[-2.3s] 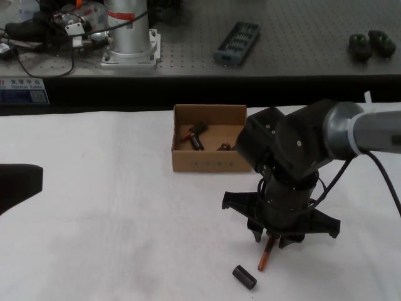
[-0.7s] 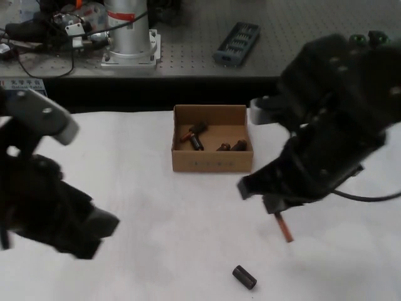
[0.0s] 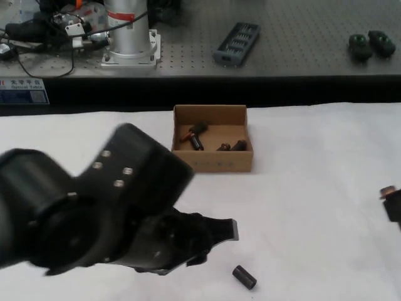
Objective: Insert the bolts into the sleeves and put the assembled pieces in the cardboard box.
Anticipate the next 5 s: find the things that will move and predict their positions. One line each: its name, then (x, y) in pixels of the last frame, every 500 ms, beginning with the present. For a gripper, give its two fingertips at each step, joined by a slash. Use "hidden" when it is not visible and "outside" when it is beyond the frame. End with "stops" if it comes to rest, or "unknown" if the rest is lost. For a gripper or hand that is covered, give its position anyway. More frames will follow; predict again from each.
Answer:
copper bolt: (395, 213) hidden hidden hidden hidden hidden hidden hidden hidden (359, 171) (253, 95)
black cylindrical sleeve: (244, 277) (244, 277) (244, 277) (244, 277) hidden (244, 277) (248, 278) (255, 282) hidden hidden (180, 179)
left gripper: (179, 241)/(202, 258) (204, 243)/(247, 224) (232, 295)/(268, 275) (232, 294)/(267, 271) (237, 295)/(268, 273) (236, 292)/(264, 268) (240, 289)/(261, 271) (249, 289)/(263, 279) (232, 254)/(242, 251) (205, 210)/(210, 214) (182, 176)/(181, 185)
right gripper: (389, 212)/(397, 206) outside outside outside outside outside outside outside outside (352, 160)/(356, 154) (251, 81)/(253, 74)

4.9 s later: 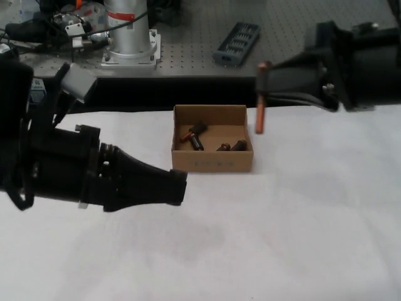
copper bolt: (261, 97) (217, 85) (216, 84) (217, 78) (217, 76) (219, 75) (225, 72) (224, 74) (225, 78) stops
black cylindrical sleeve: (178, 185) (190, 153) (206, 154) (210, 136) (211, 129) (211, 129) (217, 131) (223, 134) (224, 132) (226, 130) (227, 127)
left gripper: (179, 182)/(179, 191) (192, 150)/(191, 159) (208, 152)/(207, 161) (212, 134)/(211, 142) (214, 127)/(213, 135) (214, 126)/(213, 134) (219, 129)/(219, 138) (225, 132)/(225, 141) (226, 130)/(226, 139) (228, 128)/(228, 137) (229, 125)/(229, 133)
right gripper: (260, 85)/(262, 77) (216, 68)/(217, 61) (214, 68)/(216, 60) (215, 61)/(217, 54) (215, 59)/(217, 52) (218, 58)/(220, 51) (224, 56)/(226, 49) (223, 58)/(225, 51) (223, 62)/(225, 54) (225, 65)/(226, 58) (225, 64)/(227, 57)

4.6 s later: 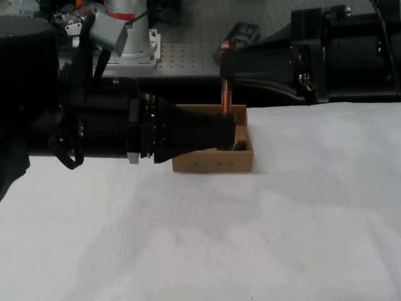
copper bolt: (227, 82) (227, 80) (228, 78) (227, 76) (227, 73) (227, 74) (226, 80) (226, 85) (228, 98) (219, 89) (201, 87)
black cylindrical sleeve: (226, 130) (227, 126) (227, 123) (227, 120) (228, 118) (227, 121) (226, 127) (226, 125) (227, 114) (218, 90) (201, 79)
left gripper: (229, 127)/(228, 136) (229, 124)/(229, 133) (230, 120)/(229, 129) (229, 118)/(229, 127) (230, 115)/(230, 125) (229, 116)/(229, 127) (227, 120)/(229, 133) (228, 118)/(230, 130) (228, 107)/(231, 119) (220, 84)/(223, 95) (202, 73)/(207, 83)
right gripper: (225, 66)/(227, 58) (226, 64)/(227, 56) (226, 61)/(228, 54) (224, 60)/(226, 52) (224, 57)/(226, 50) (224, 60)/(226, 52) (223, 68)/(225, 59) (224, 74)/(226, 64) (226, 88)/(228, 77) (219, 101)/(225, 87) (235, 131)/(238, 120)

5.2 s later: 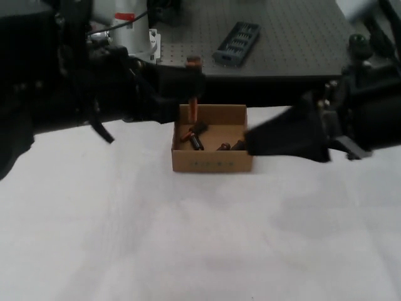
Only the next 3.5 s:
copper bolt: (194, 88) (205, 100) (214, 123) (220, 137) stops
black cylindrical sleeve: (194, 81) (206, 93) (216, 118) (219, 138) stops
left gripper: (194, 76)/(199, 84) (205, 89)/(211, 95) (211, 110)/(221, 114) (198, 104)/(217, 111) (187, 53)/(187, 76) (171, 20)/(161, 66) (91, 280)/(93, 290) outside
right gripper: (249, 145)/(248, 136) (347, 172)/(345, 165) (376, 172)/(372, 163) (376, 171)/(372, 162) outside outside outside (392, 300)/(388, 299)

